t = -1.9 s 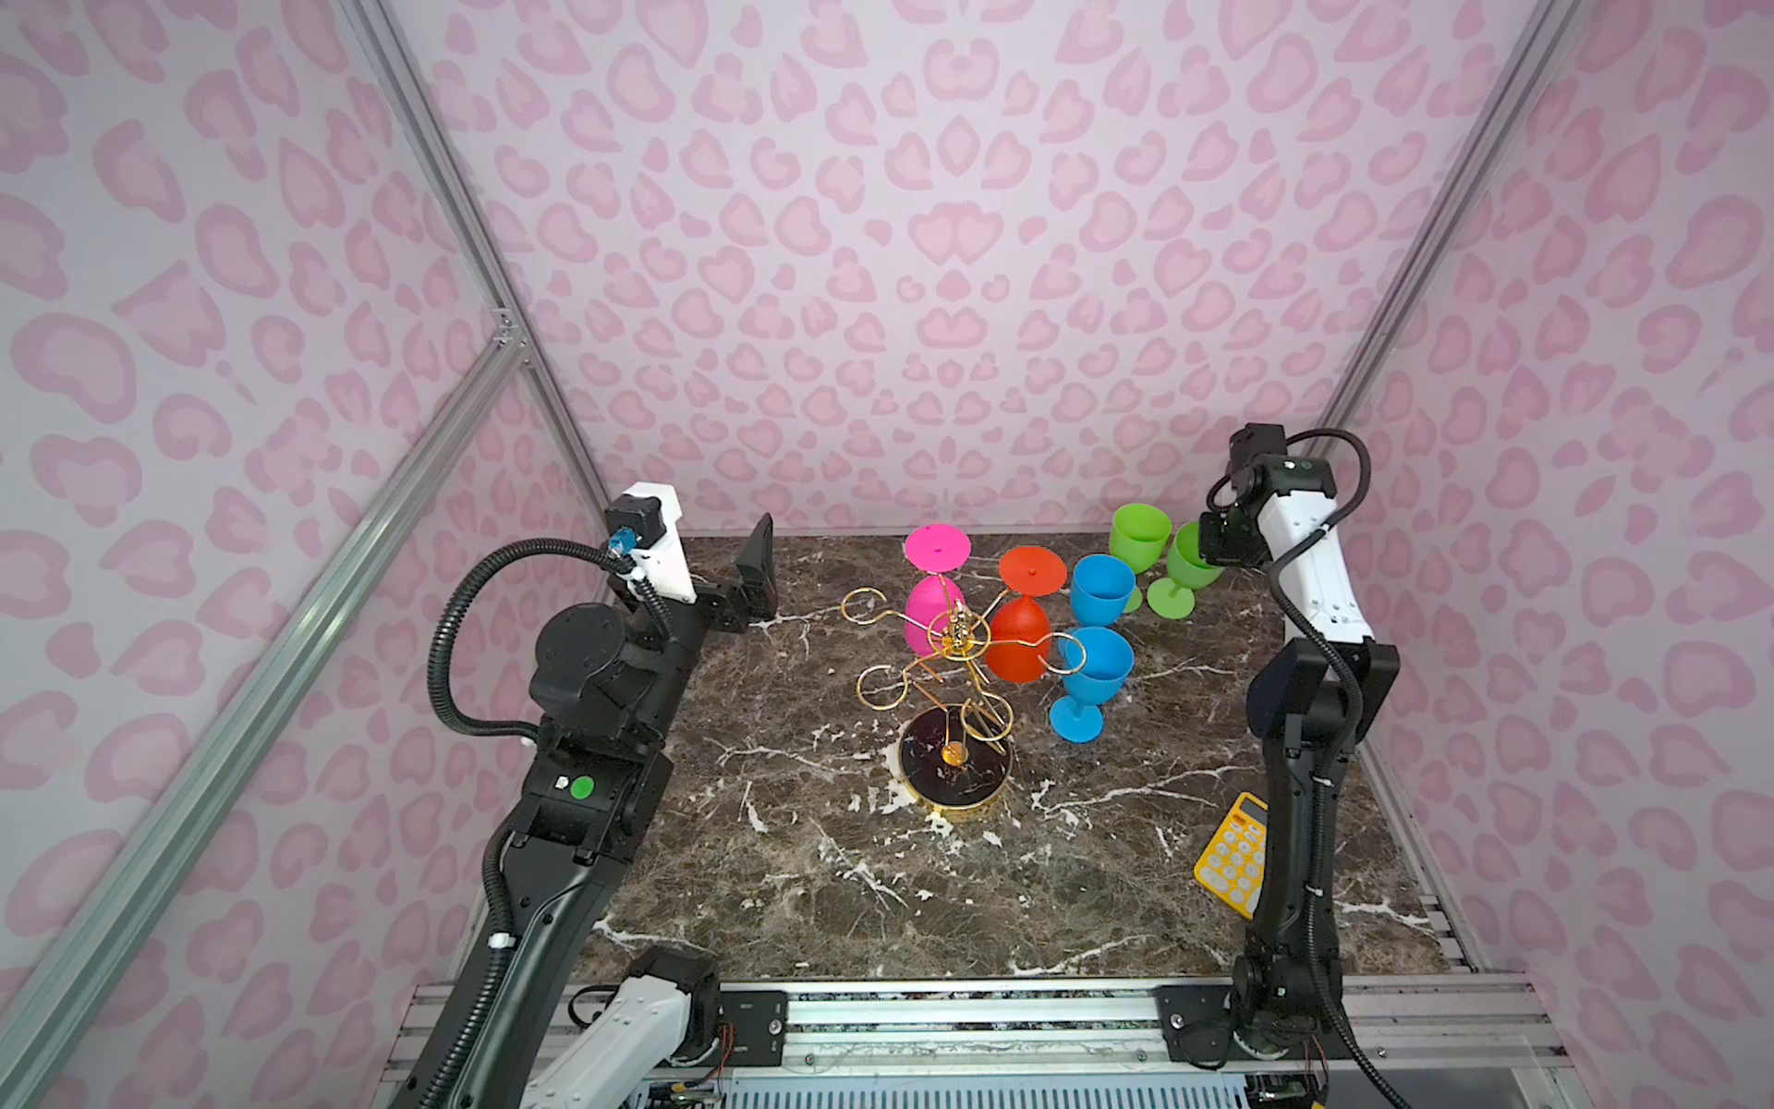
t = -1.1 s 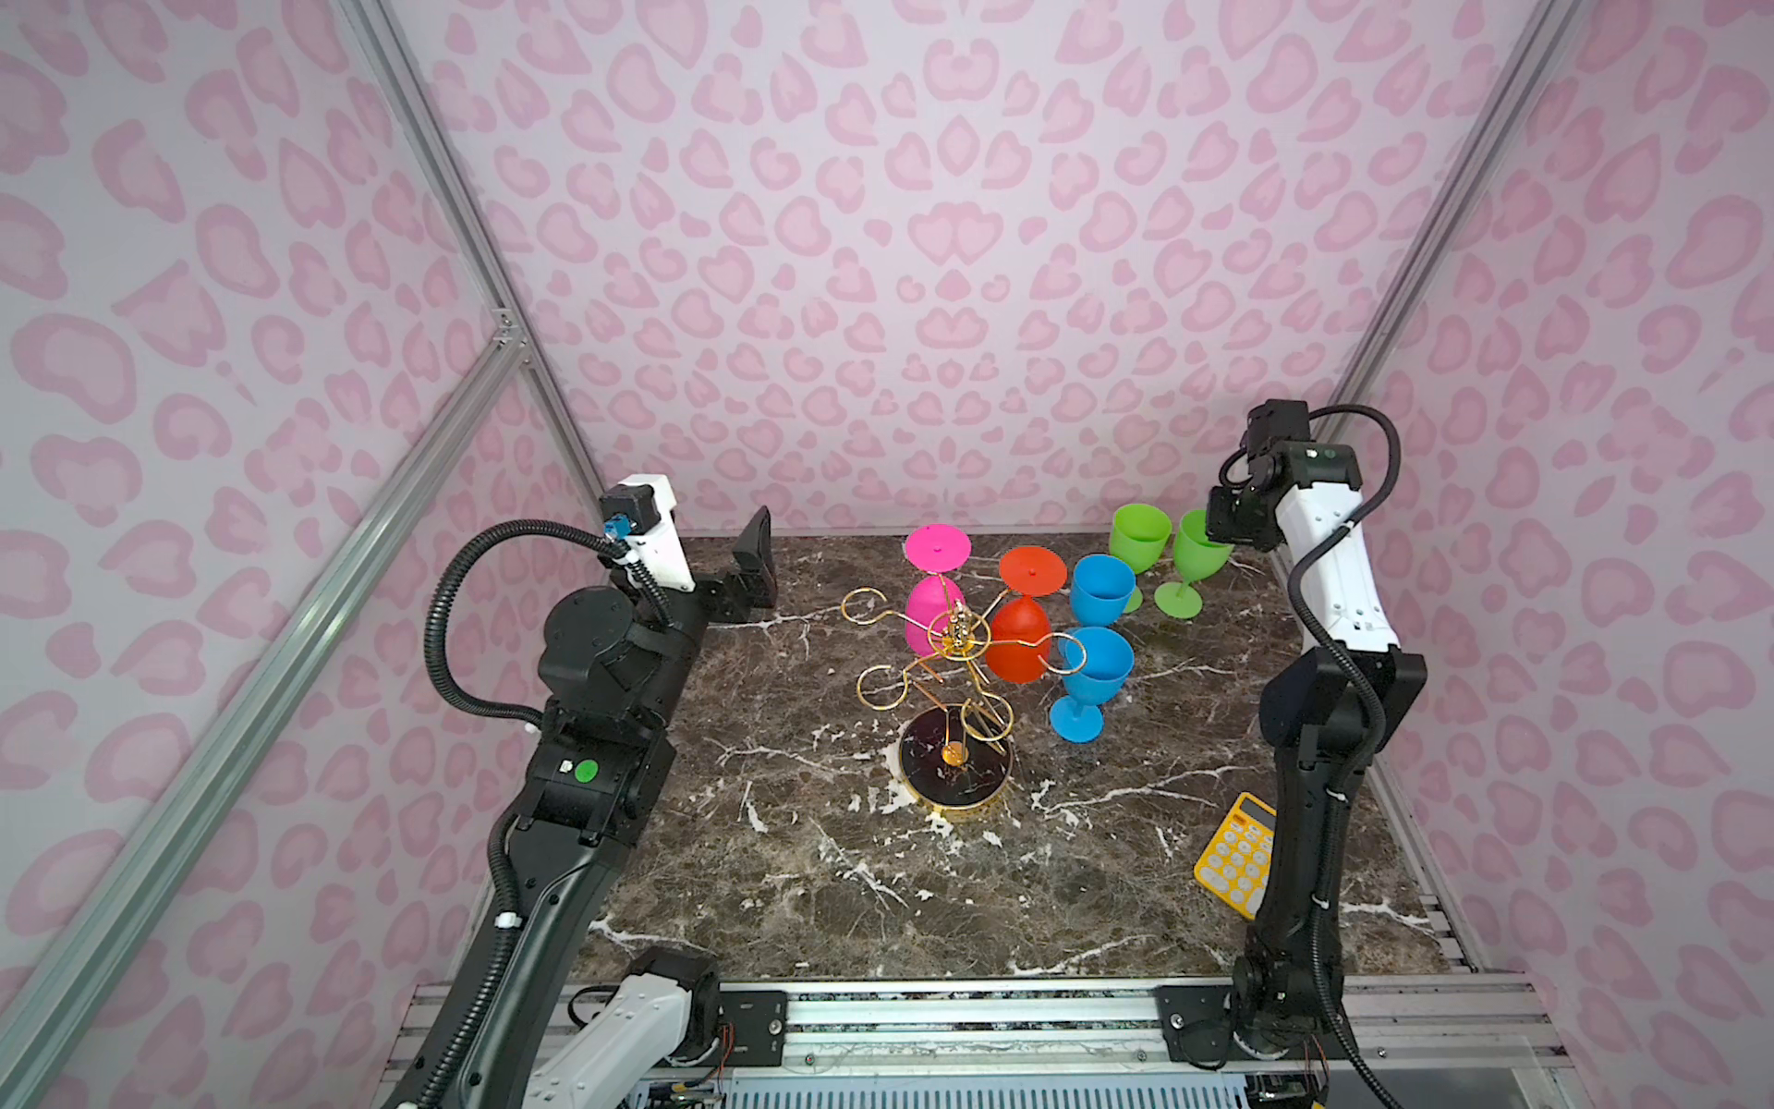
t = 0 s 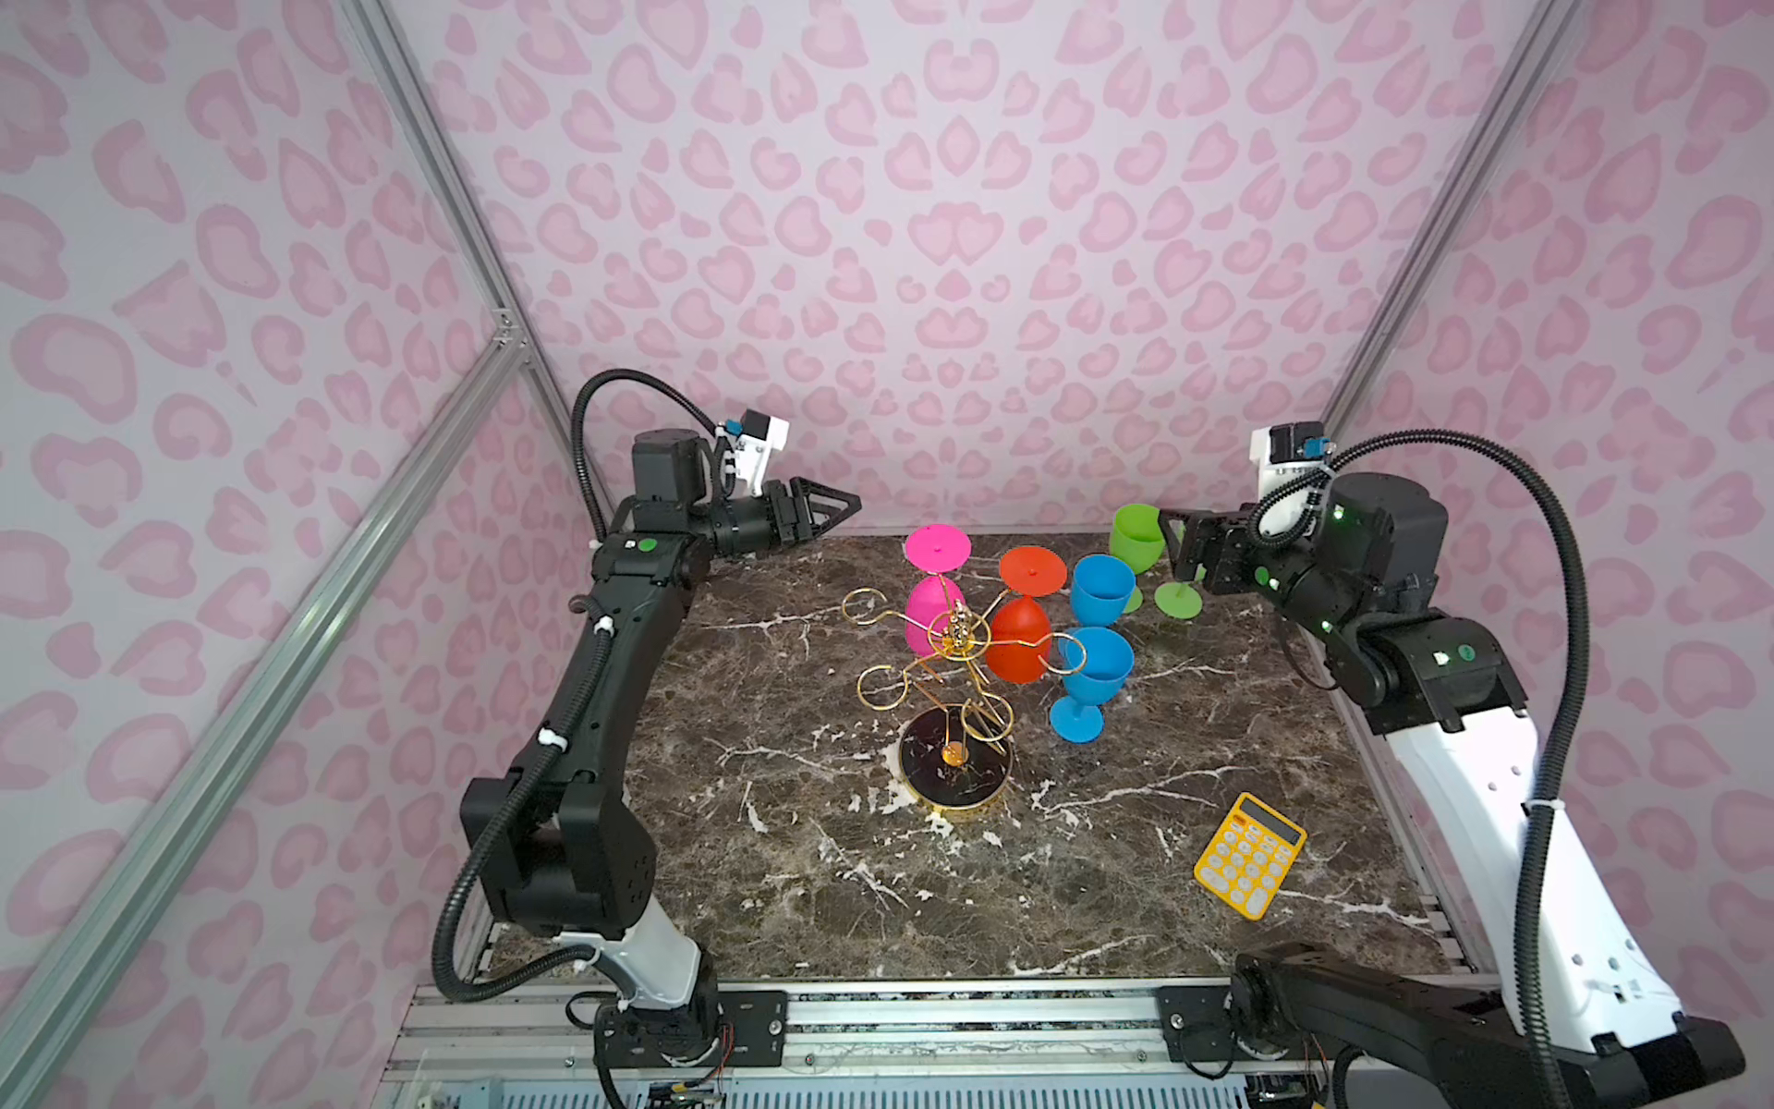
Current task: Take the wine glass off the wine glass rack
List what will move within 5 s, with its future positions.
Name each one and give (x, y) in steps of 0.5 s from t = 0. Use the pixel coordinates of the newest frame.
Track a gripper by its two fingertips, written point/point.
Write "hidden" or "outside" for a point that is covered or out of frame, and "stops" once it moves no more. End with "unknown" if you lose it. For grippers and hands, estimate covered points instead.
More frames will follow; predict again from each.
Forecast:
robot's left gripper: (842, 513)/(859, 502) (884, 521)/(901, 510) (898, 531)/(917, 522) stops
robot's right gripper: (1162, 515)/(1238, 510) (1156, 547)/(1231, 538) (1151, 563)/(1225, 554) stops

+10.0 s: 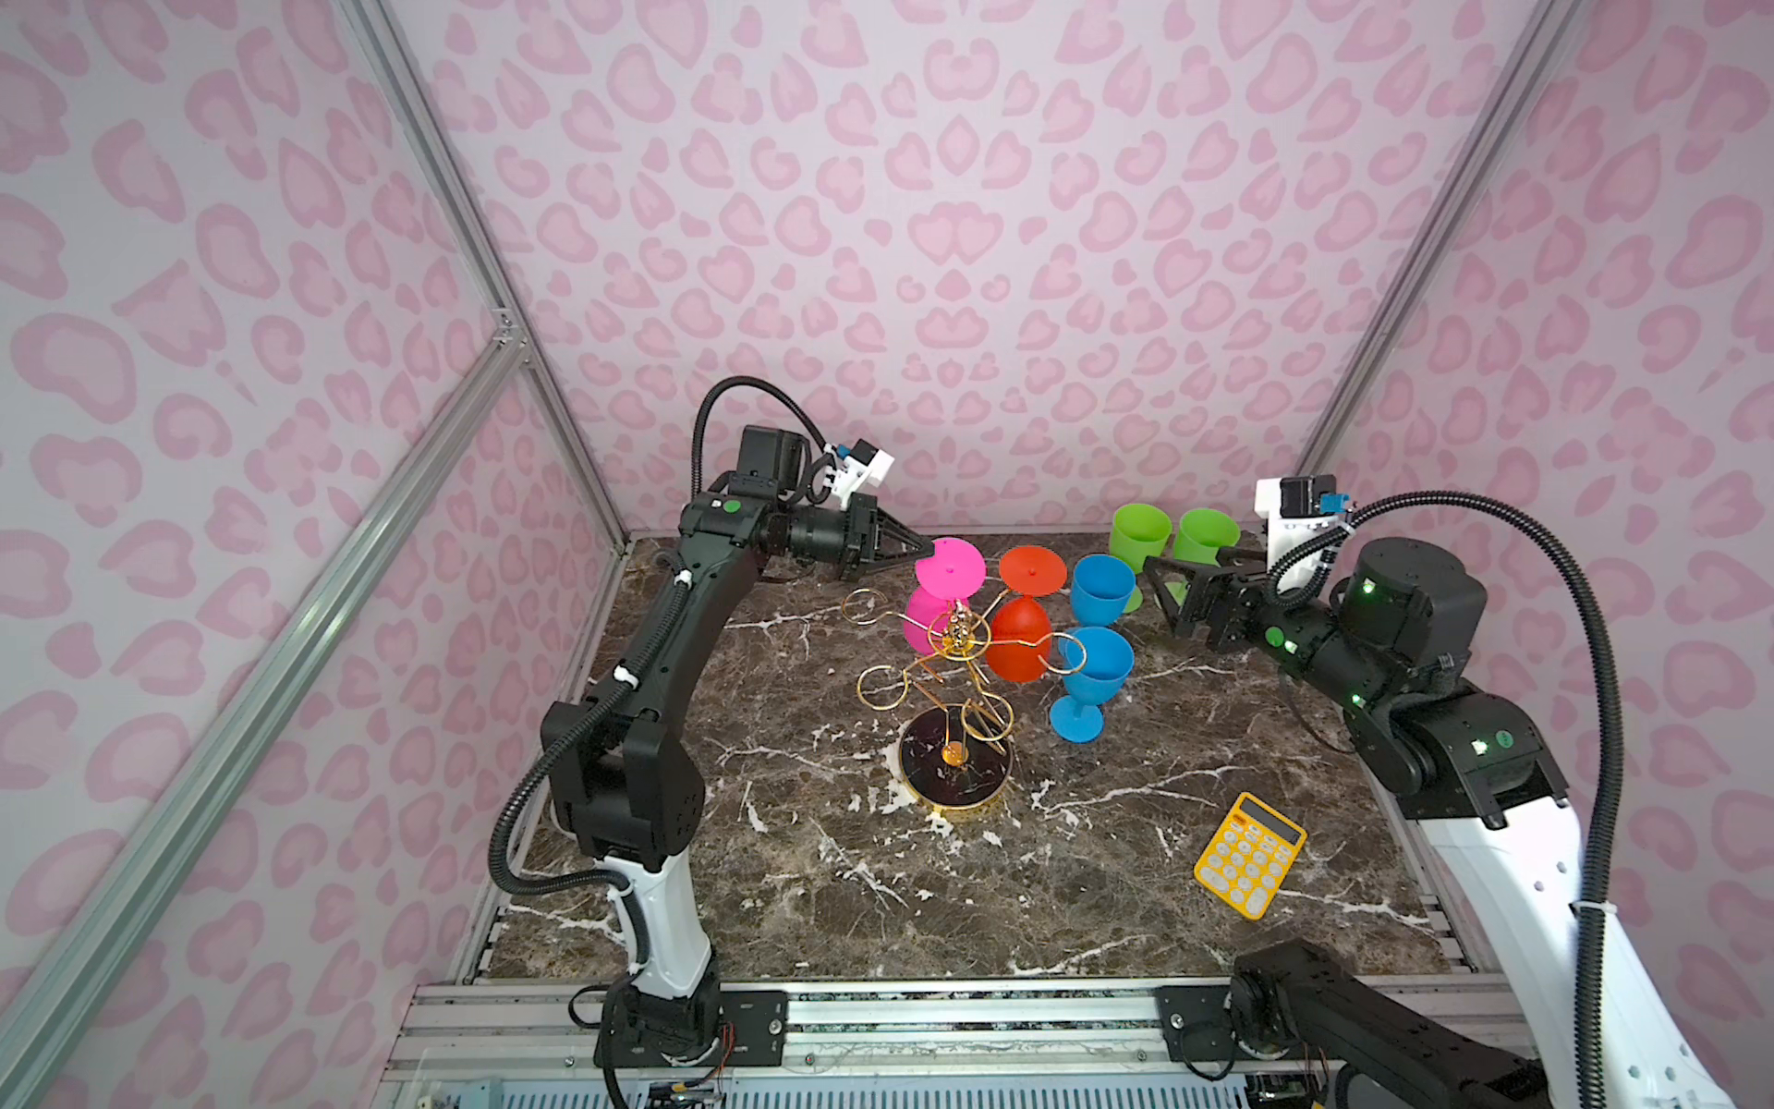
pink wine glass: (940, 596) (945, 593) (954, 591) (961, 576) (962, 555) (919, 513) (876, 471) (849, 435) (873, 429) (918, 443) (941, 454)
robot's left gripper: (933, 551)/(934, 550) (939, 549)/(940, 548) (947, 545)/(948, 543) (952, 530)/(953, 529) (954, 507)/(955, 506) (924, 469)/(925, 468) (857, 427)/(858, 425) (809, 388)/(809, 386) (824, 390)/(824, 389) (881, 411)/(881, 410) (905, 426)/(905, 424)
robot's right gripper: (1147, 562)/(1216, 553) (1148, 562)/(1217, 553) (1152, 562)/(1221, 553) (1157, 563)/(1228, 553) (1162, 563)/(1234, 553) (1159, 562)/(1231, 551) (1138, 550)/(1207, 533) (1046, 542)/(1110, 502) (957, 557)/(1020, 488) (933, 539)/(999, 465) (935, 510)/(1002, 441)

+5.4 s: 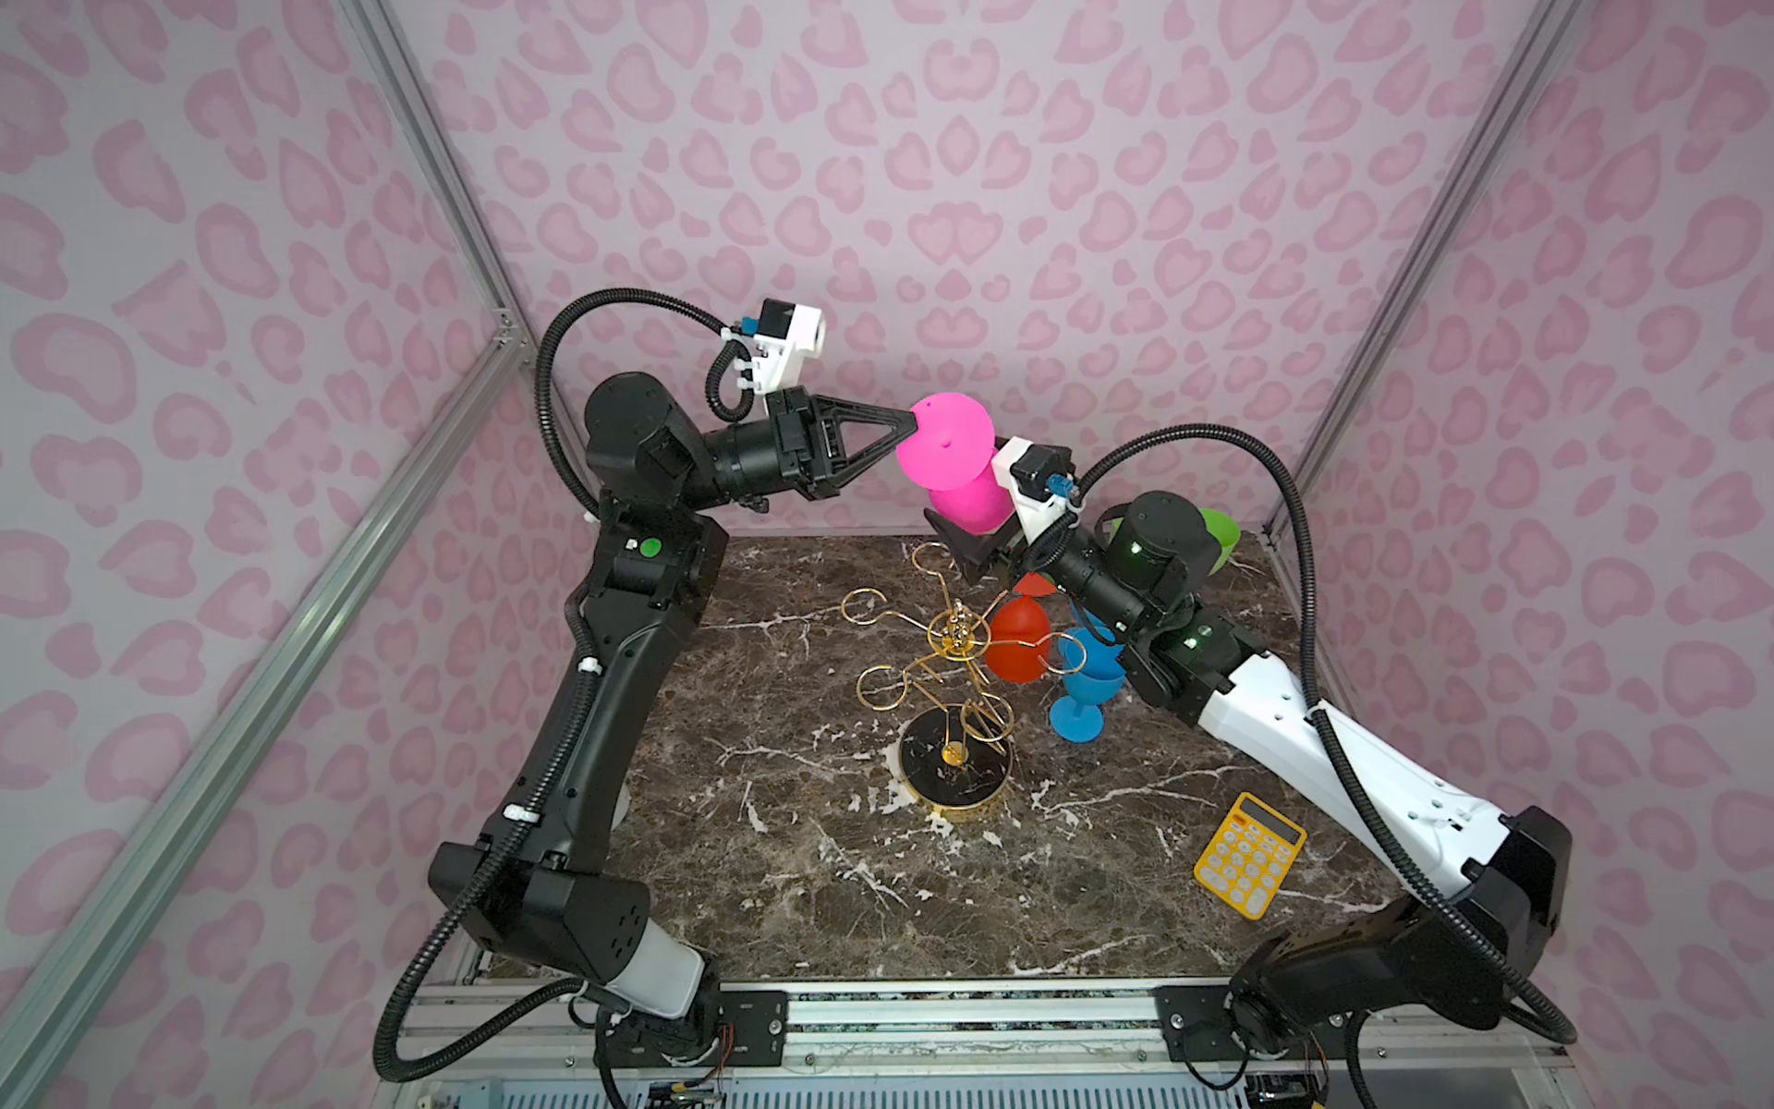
pink wine glass: (959, 463) (962, 460) (1016, 452) (1074, 422) (1034, 460) (984, 494) (961, 512) (964, 514) (984, 491) (967, 455) (972, 462)
robot's left gripper: (914, 424)/(913, 423) (917, 419)/(917, 417) (917, 422)/(911, 404) (885, 430)/(898, 444) (859, 428)/(892, 470) (894, 452)/(915, 495) (896, 452)/(912, 485) (904, 467)/(907, 472) (898, 434)/(901, 438) (873, 415)/(876, 418) (877, 425)/(880, 428)
robot's right gripper: (927, 511)/(992, 444) (937, 499)/(990, 446) (956, 501)/(1011, 448) (1047, 462)/(1111, 421) (1012, 516)/(1067, 481) (973, 555)/(1020, 517) (948, 575)/(993, 535) (941, 577)/(987, 539) (974, 558)/(1042, 502) (1117, 552)/(1172, 518) (1050, 512)/(1086, 491)

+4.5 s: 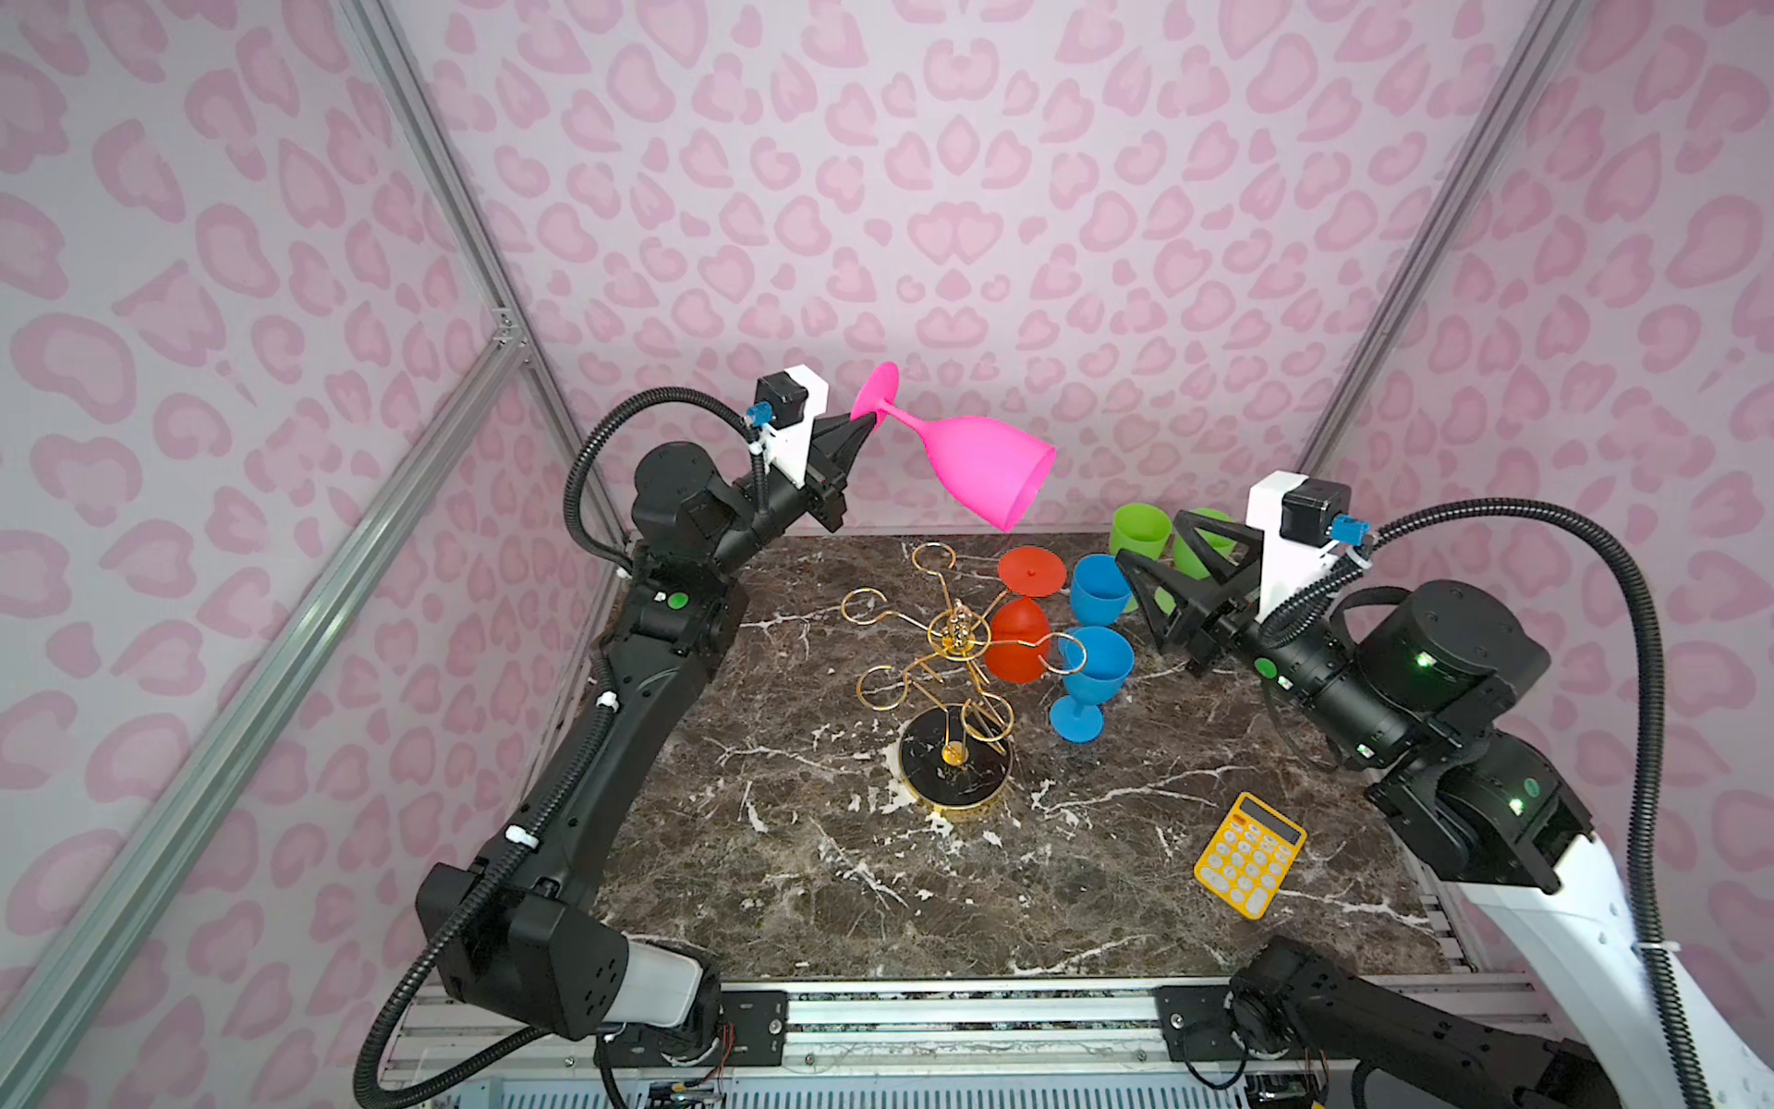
pink wine glass: (967, 455) (972, 462) (977, 470) (1001, 471) (1179, 476) (1247, 574) (1212, 615) (1182, 625) (1171, 629) stops
robot's left gripper: (873, 415)/(876, 418) (877, 425)/(880, 428) (885, 433)/(888, 436) (879, 426)/(900, 445) (806, 397)/(876, 443) (726, 420)/(812, 450) (692, 447)/(784, 473) (689, 453)/(782, 481) (692, 454)/(784, 481) (717, 460)/(800, 482) (716, 466)/(798, 488)
robot's right gripper: (1117, 552)/(1172, 518) (1050, 512)/(1086, 491) (1025, 473)/(1043, 462) (1041, 466)/(1044, 464) (1241, 462)/(1244, 462) (1309, 585)/(1312, 585) (1248, 629)/(1251, 629) (1215, 617)/(1217, 617) (1194, 610)/(1211, 609) (1204, 553)/(1234, 556) (1102, 528)/(1114, 539)

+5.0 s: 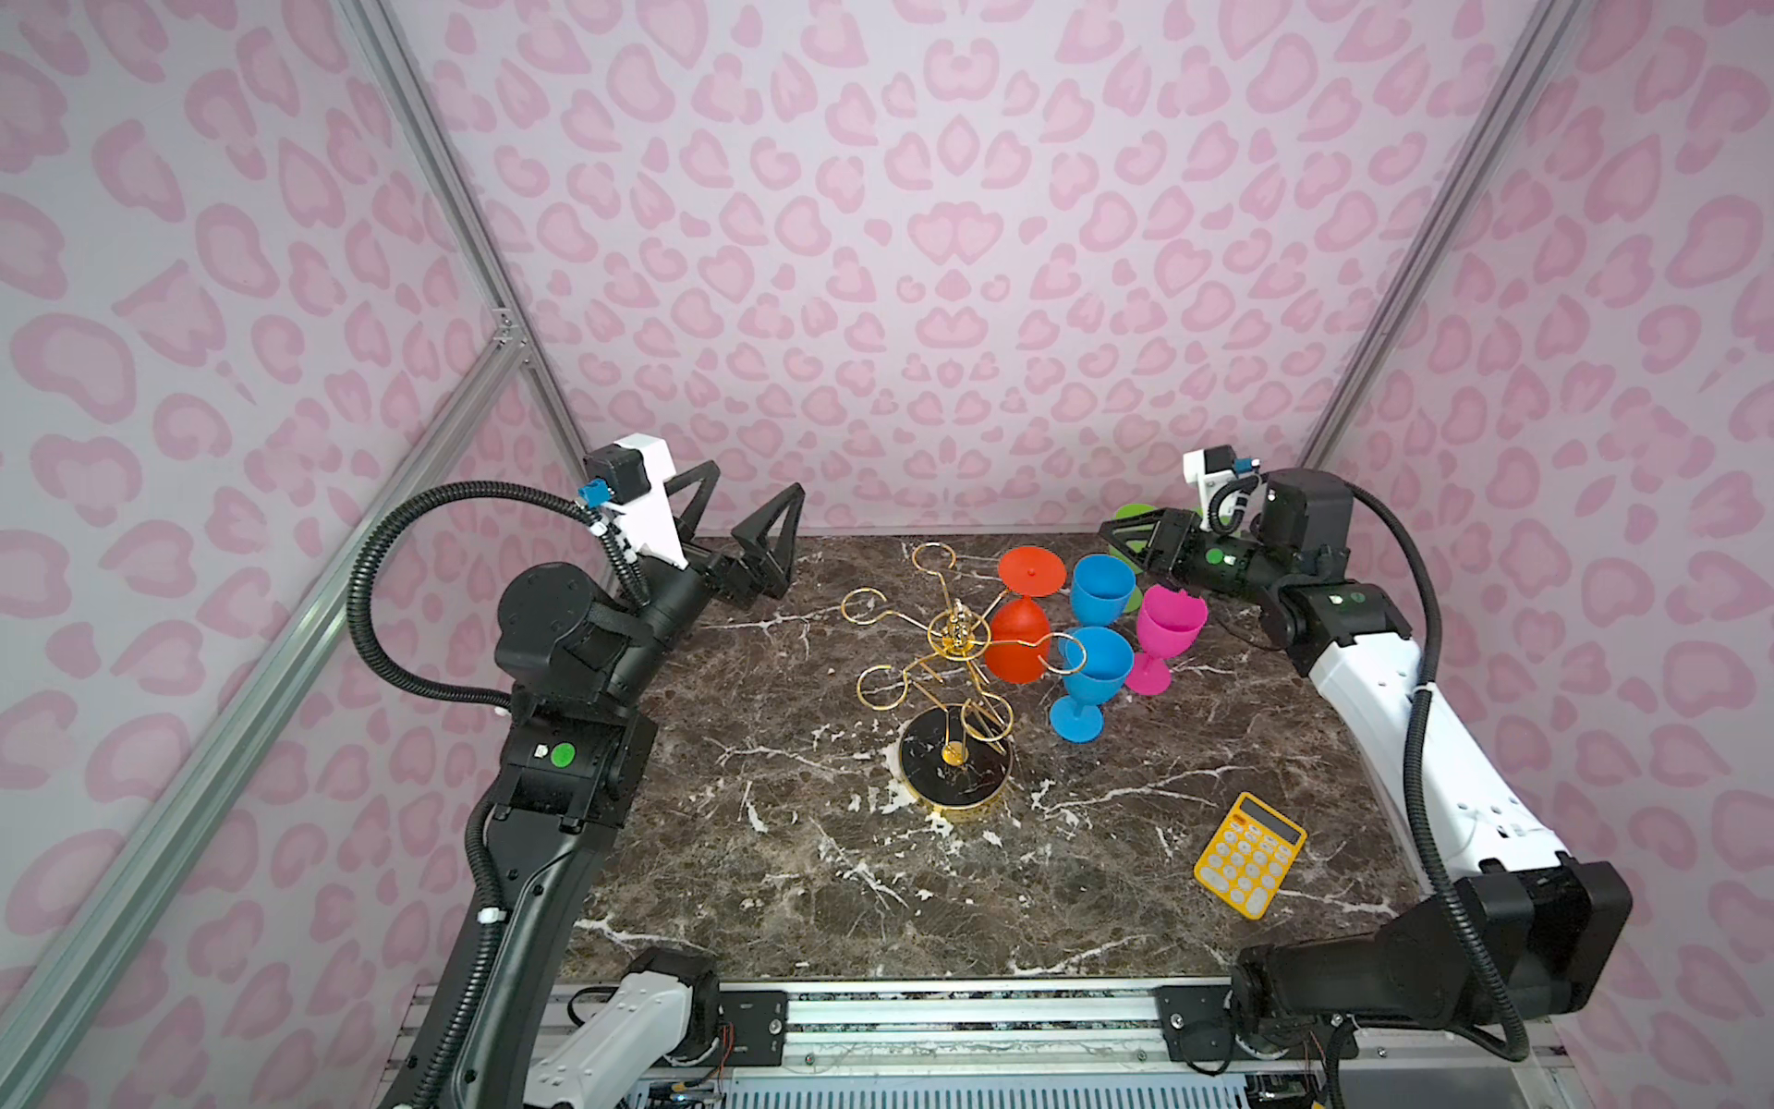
red wine glass: (1023, 621) (1023, 621) (1023, 621) (1023, 621) (1033, 608) (1031, 597) (1029, 599) (1019, 610) (1031, 613) (1063, 602) (1070, 550)
robot's left gripper: (716, 466)/(798, 488) (717, 469)/(798, 493) (716, 472)/(797, 496) (714, 473)/(796, 498) (714, 473)/(797, 499) (715, 474)/(797, 500) (717, 474)/(799, 502) (718, 474)/(799, 503) (719, 475)/(800, 504) (723, 475)/(803, 502) (768, 466)/(830, 487)
robot's right gripper: (1102, 529)/(1114, 539) (1070, 544)/(1080, 556) (1050, 551)/(1059, 562) (1047, 558)/(1052, 565) (1050, 552)/(1051, 554) (1048, 544)/(1048, 545) (1048, 546)/(1048, 548) (1036, 558)/(1037, 559) (1047, 563)/(1048, 565) (1080, 556)/(1081, 558) (1138, 496)/(1139, 497)

